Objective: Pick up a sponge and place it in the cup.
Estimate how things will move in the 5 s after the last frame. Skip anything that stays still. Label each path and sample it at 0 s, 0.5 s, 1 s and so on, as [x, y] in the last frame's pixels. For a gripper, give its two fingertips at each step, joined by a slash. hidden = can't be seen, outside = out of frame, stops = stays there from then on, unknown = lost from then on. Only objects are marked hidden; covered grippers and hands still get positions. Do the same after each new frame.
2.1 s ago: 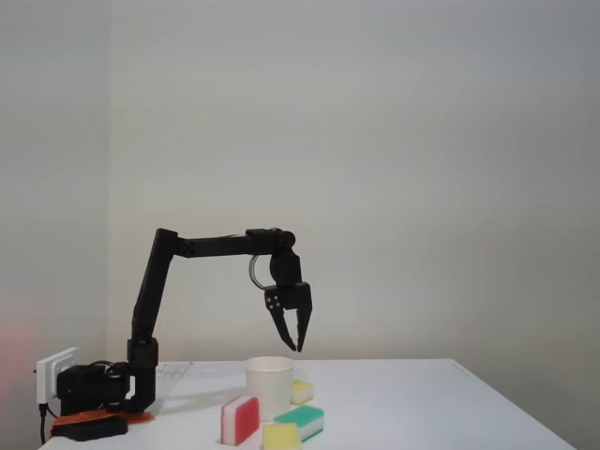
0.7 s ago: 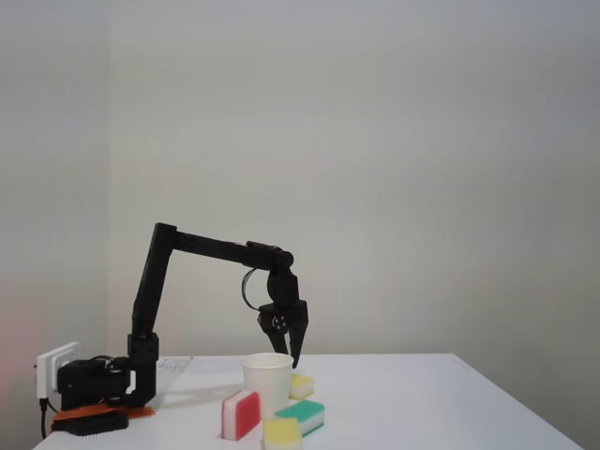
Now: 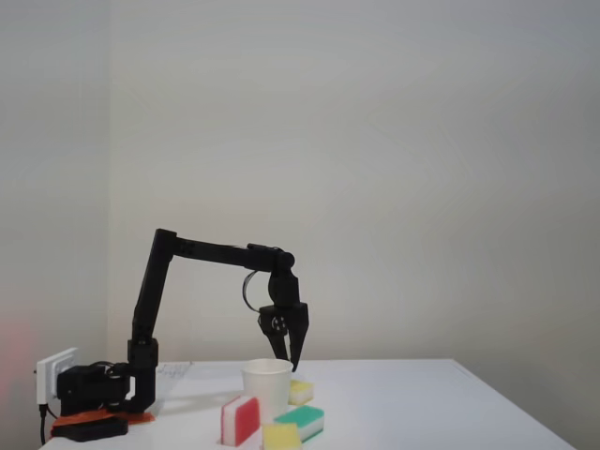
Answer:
yellow and white sponge: [297, 392] [297, 387] [298, 378] [297, 386] [297, 384] [297, 384] [297, 386] [298, 385] [299, 382] [300, 358] [296, 321]
white paper cup: [267, 389] [268, 384] [269, 375] [268, 384] [268, 382] [268, 383] [267, 384] stops
green and white sponge: [299, 423] [300, 419] [301, 410] [300, 418] [300, 416] [300, 416] [300, 418] [300, 419] stops
black gripper: [289, 369]/[293, 371] [291, 362]/[296, 364] [293, 353]/[297, 354] [294, 359]/[298, 361] [284, 361]/[300, 361] [277, 367]/[302, 366] [272, 373]/[305, 371] [273, 376]/[305, 373] [281, 373]/[302, 371] [287, 351]/[301, 348] [282, 316]/[295, 312]

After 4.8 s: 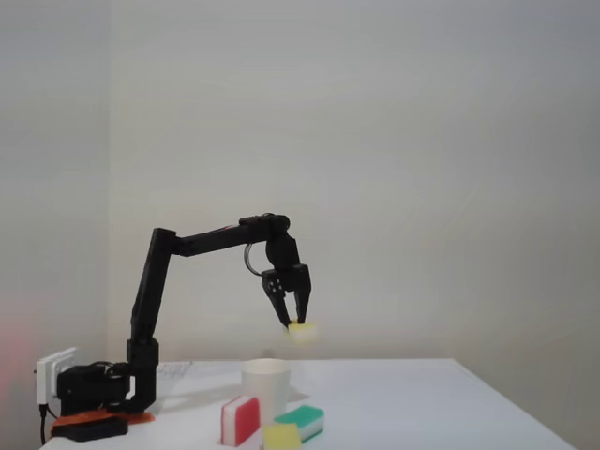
yellow and white sponge: [302, 333] [289, 307] [280, 321] [271, 335] [267, 363] hidden hidden hidden hidden hidden hidden
black gripper: [289, 327]/[301, 323] [274, 303]/[288, 298] [264, 320]/[281, 311] [254, 336]/[275, 324] [242, 349]/[278, 336] [262, 337]/[284, 331] [268, 311]/[275, 310] [251, 315]/[257, 314] [241, 345]/[247, 343] [238, 378]/[243, 376] [228, 394]/[233, 393]

